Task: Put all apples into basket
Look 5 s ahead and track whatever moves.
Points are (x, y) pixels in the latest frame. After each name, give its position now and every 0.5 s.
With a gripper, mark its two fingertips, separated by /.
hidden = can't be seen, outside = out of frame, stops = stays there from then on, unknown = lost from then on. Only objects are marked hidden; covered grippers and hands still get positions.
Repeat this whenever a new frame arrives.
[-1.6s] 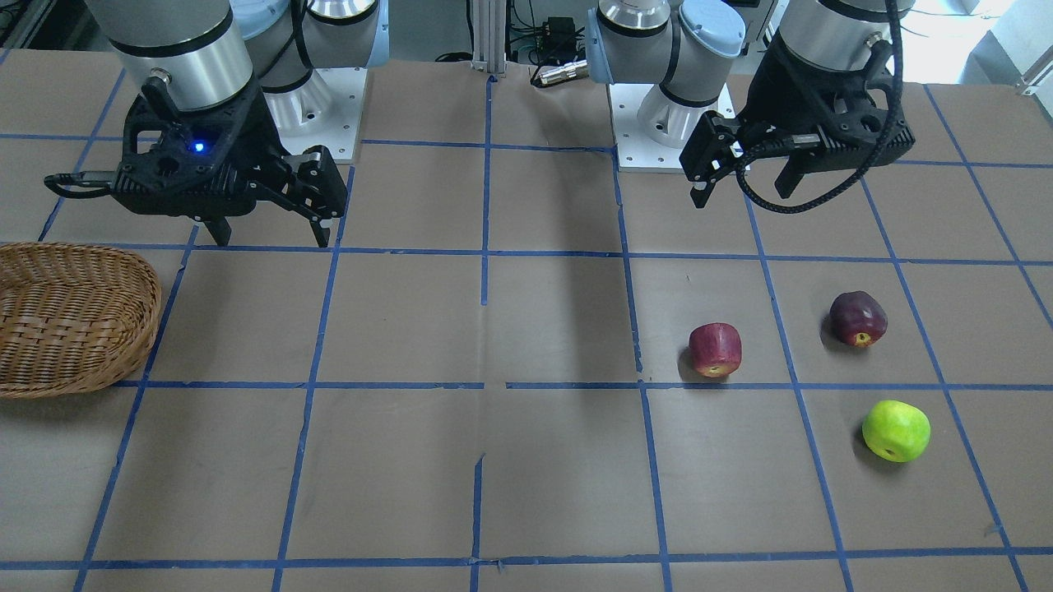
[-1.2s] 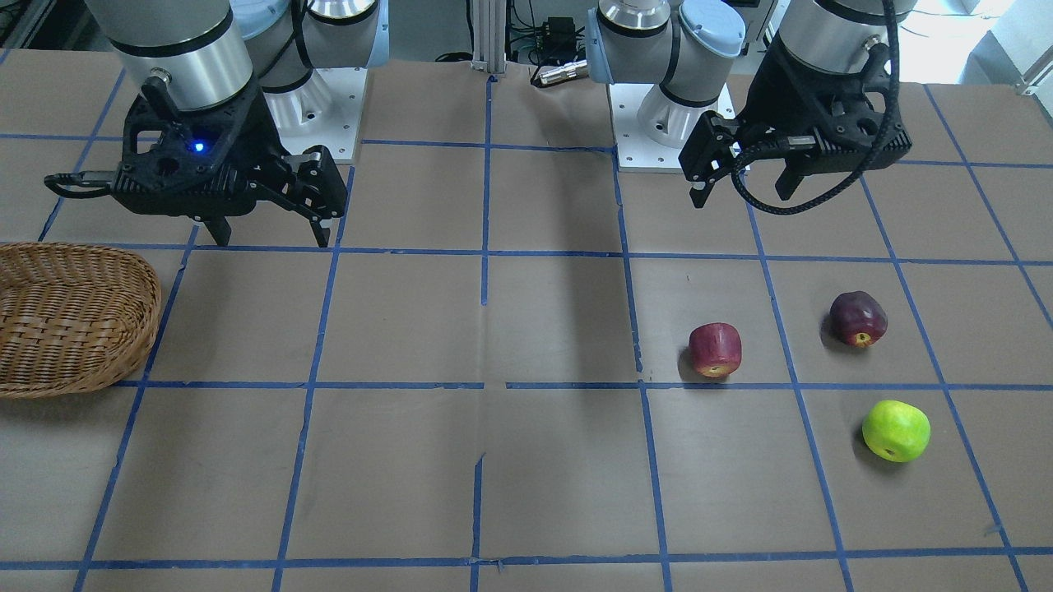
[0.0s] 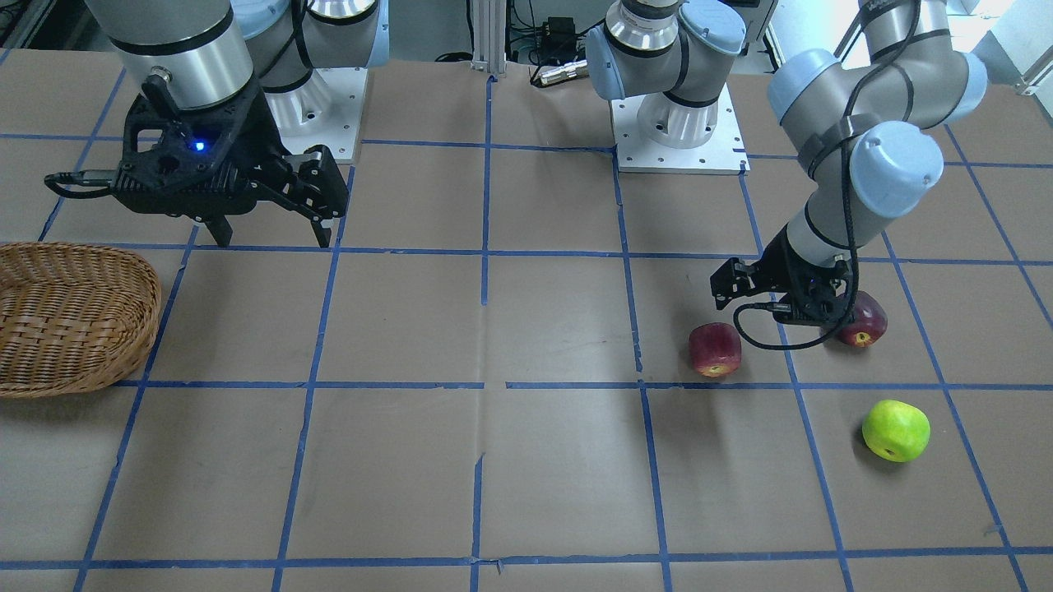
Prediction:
red apple: (714, 349) (715, 352) (717, 356) (717, 357) (711, 358) (684, 365) (638, 371) (523, 378) (477, 385) (453, 391) (458, 384)
robot's left gripper: (768, 319)/(712, 315) (744, 340)/(693, 336) (748, 348)/(696, 345) (744, 351)/(692, 348) (738, 348)/(688, 345) (747, 359)/(700, 358) (649, 364)/(604, 368) (527, 365)/(478, 370) (523, 391)/(464, 392) (684, 395)/(619, 392) (869, 345)/(806, 345)
robot's right gripper: (324, 242)/(234, 241) (324, 242)/(234, 241) (328, 231)/(241, 230) (329, 230)/(242, 228) (326, 227)/(239, 226) (323, 232)/(236, 231) (327, 233)/(240, 233) (328, 234)/(242, 233) (328, 237)/(242, 236) (329, 239)/(243, 238) (387, 297)/(306, 300)

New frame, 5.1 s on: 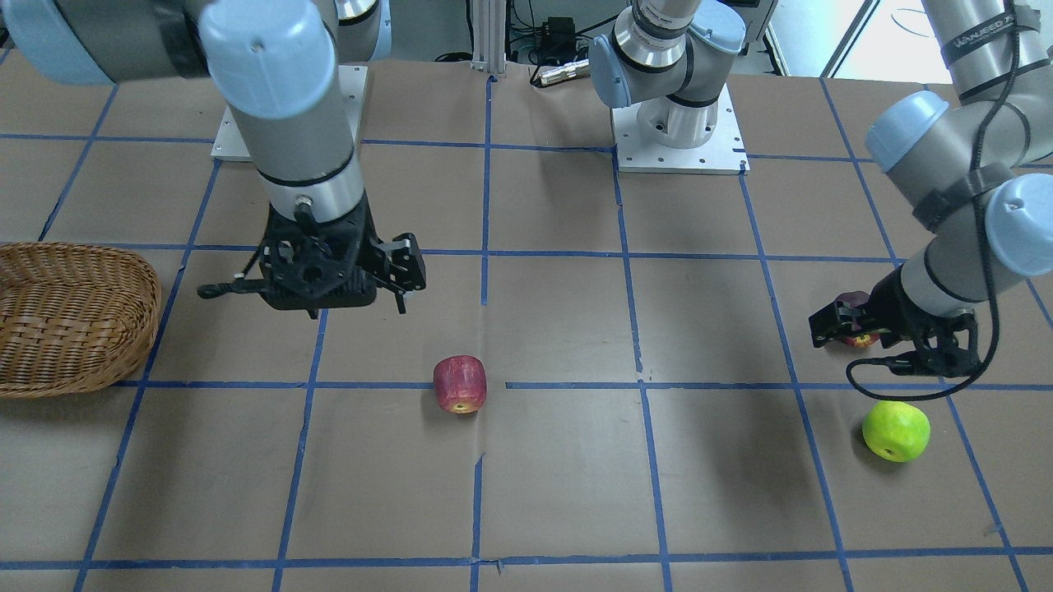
dark purple apple: (857, 319) (855, 319) (853, 319) (855, 322) (840, 328) (760, 337) (680, 346) (615, 356) (552, 366) (490, 375) (494, 373)
robot's left gripper: (879, 341)/(817, 340) (901, 320)/(846, 312) (881, 324)/(828, 316) (869, 324)/(817, 317) (872, 336)/(824, 331) (756, 352)/(708, 350) (693, 348)/(646, 349) (596, 358)/(551, 362) (526, 373)/(479, 377) (541, 382)/(485, 389) (715, 381)/(654, 379)
robot's right gripper: (398, 306)/(319, 310) (460, 361)/(393, 370) (477, 381)/(415, 390) (477, 384)/(423, 393) (498, 375)/(441, 386) (501, 381)/(447, 392) (489, 386)/(437, 396) (341, 384)/(279, 388) (104, 362)/(35, 364) outside outside

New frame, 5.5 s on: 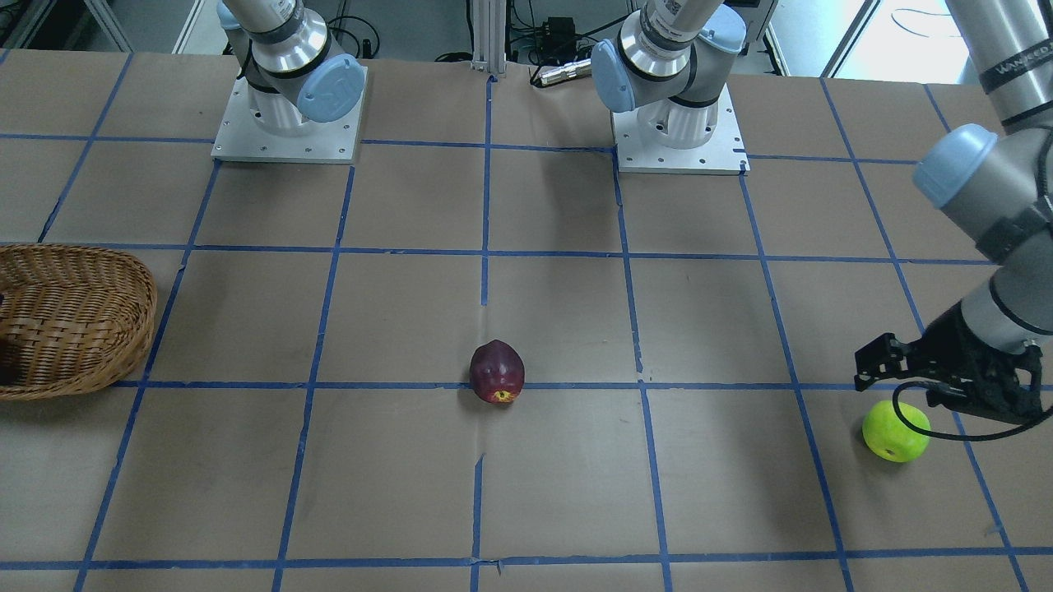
dark purple apple: (497, 372) (497, 372) (498, 373) (499, 374) (500, 375) (366, 361) (225, 347) (90, 334) (53, 336) (18, 337) (19, 336)
green apple: (895, 431) (895, 431) (897, 425) (900, 417) (903, 410) (777, 407) (644, 404) (520, 401) (516, 398) stops
robot's left gripper: (925, 400)/(859, 386) (982, 440)/(913, 419) (942, 442)/(881, 420) (917, 444)/(862, 424) (922, 422)/(866, 402) (755, 379)/(705, 374) (619, 382)/(568, 389) (542, 397)/(488, 404) (518, 383)/(458, 388) (620, 359)/(550, 359) (740, 228)/(663, 230)
robot's right gripper: outside (164, 328)/(93, 331) (394, 347)/(330, 345) (516, 375)/(458, 377) (529, 374)/(473, 378) (505, 379)/(452, 382) (362, 368)/(303, 368) (134, 336)/(69, 334) (46, 327)/outside (35, 331)/outside (49, 314)/outside

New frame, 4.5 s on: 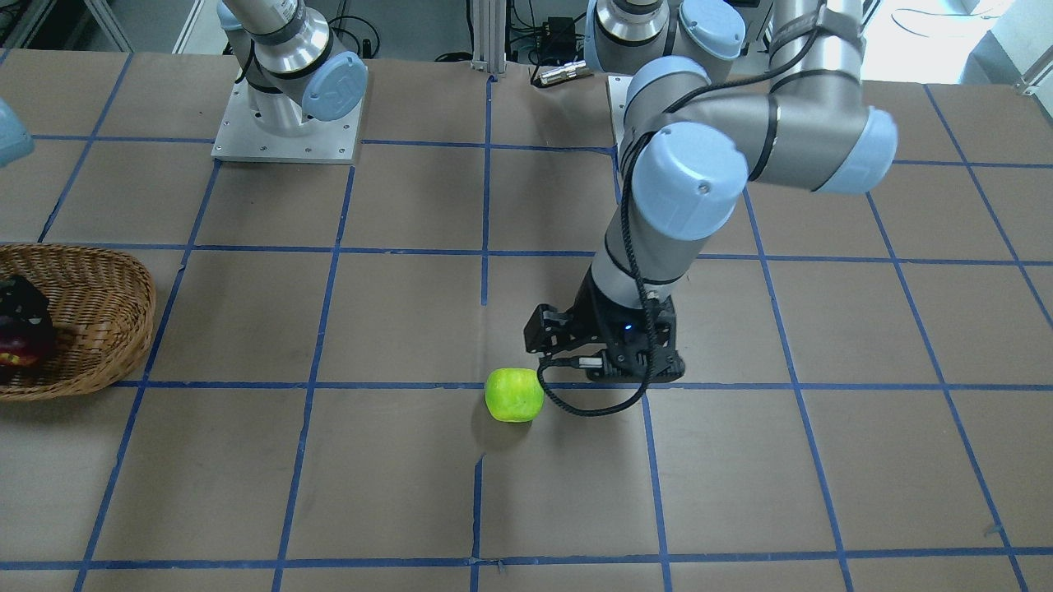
green apple: (513, 395) (510, 396) (506, 398) (505, 398) (505, 398) (505, 398) (500, 399) (494, 401) (423, 389) (283, 363) (143, 338)
robot's left gripper: (616, 362)/(546, 363) (737, 232)/(660, 233) (761, 236)/(680, 235) (768, 239)/(685, 237) (795, 239)/(712, 239) (790, 238)/(708, 237) (789, 238)/(707, 237) (788, 237)/(707, 237) (791, 237)/(710, 237) stops
robot's right gripper: (35, 332)/outside (47, 314)/outside (195, 309)/(124, 308) (389, 343)/(323, 341) (507, 381)/(440, 382) (534, 382)/(472, 387) (526, 388)/(468, 393) (520, 391)/(466, 398) (403, 365)/(339, 362) (165, 321)/(96, 313) (113, 318)/(49, 315)

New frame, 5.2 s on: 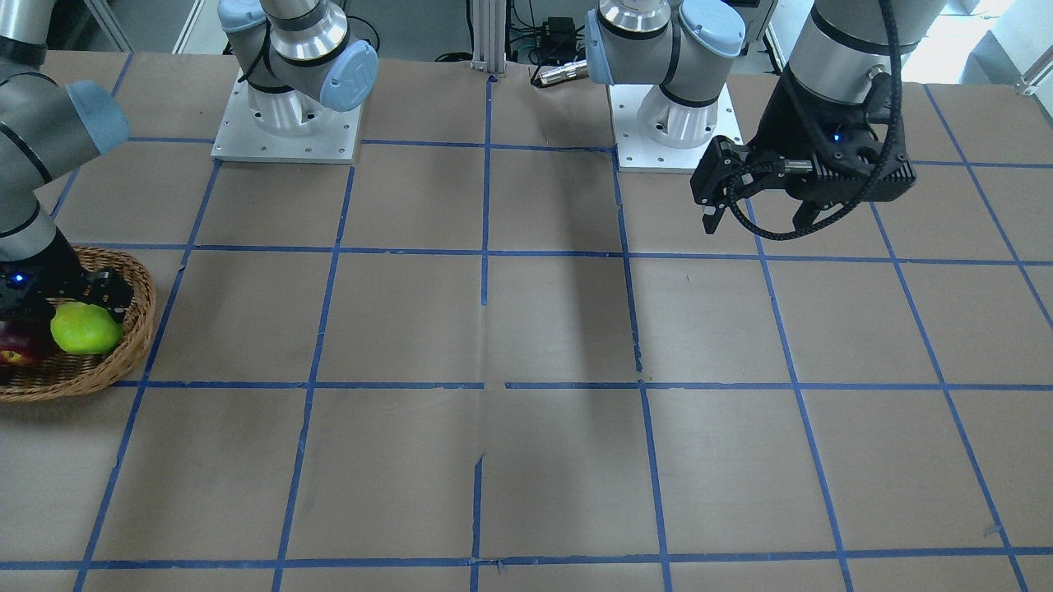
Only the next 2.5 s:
robot's left gripper: (792, 230)/(710, 230) (794, 226)/(712, 225) (815, 215)/(731, 218) (811, 221)/(729, 226) stops
robot's right gripper: (116, 318)/(50, 316) (74, 282)/outside (31, 190)/outside (148, 188)/(64, 179) (286, 207)/(203, 195) (295, 211)/(211, 199)

